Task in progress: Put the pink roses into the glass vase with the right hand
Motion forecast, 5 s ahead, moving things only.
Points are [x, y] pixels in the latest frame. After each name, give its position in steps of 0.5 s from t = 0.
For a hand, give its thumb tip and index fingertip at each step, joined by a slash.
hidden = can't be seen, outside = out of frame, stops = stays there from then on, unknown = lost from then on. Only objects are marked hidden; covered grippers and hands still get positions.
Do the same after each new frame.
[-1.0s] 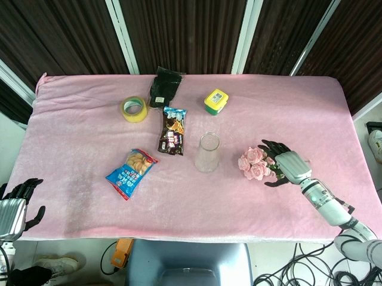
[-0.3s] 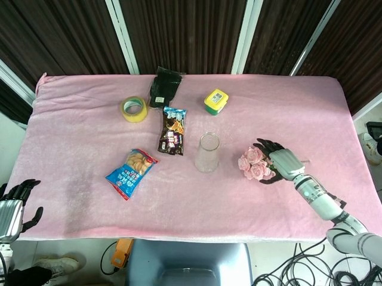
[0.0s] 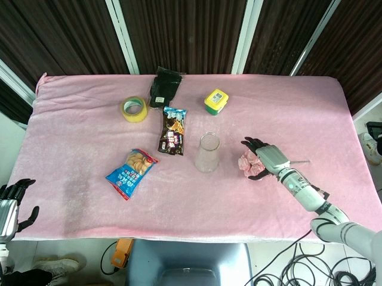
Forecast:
pink rose bouquet: [263, 163] [267, 171] [275, 185] [306, 159] [336, 113] [314, 82] [264, 84] [226, 95] [221, 103] [231, 105] [225, 110]
left robot hand: [37, 207]/[35, 181] [33, 207]/[31, 180] [33, 207]/[30, 180] [33, 207]/[30, 180] [34, 208]/[31, 181] [33, 208]/[29, 181] [30, 209]/[27, 181] [28, 209]/[24, 182] stops
right robot hand: [248, 178]/[241, 142] [249, 183]/[239, 153] [251, 179]/[254, 163] [284, 146]/[298, 136] [326, 92]/[351, 87] [314, 56]/[341, 53] [262, 57]/[282, 52] [220, 69]/[237, 63] [213, 81]/[230, 74] [223, 83]/[241, 77] [216, 89]/[233, 84]

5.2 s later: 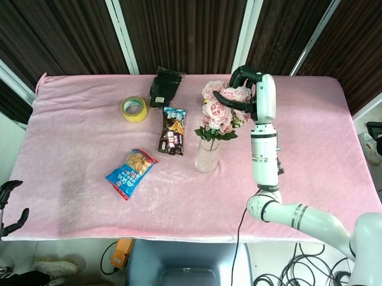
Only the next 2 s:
pink rose bouquet: [223, 113] [217, 125] [214, 129] [217, 129] [219, 129]
right robot hand: [214, 92]/[230, 86] [206, 107]/[222, 101] [204, 119]/[219, 99] [219, 125]/[241, 74] [252, 129]/[283, 77]

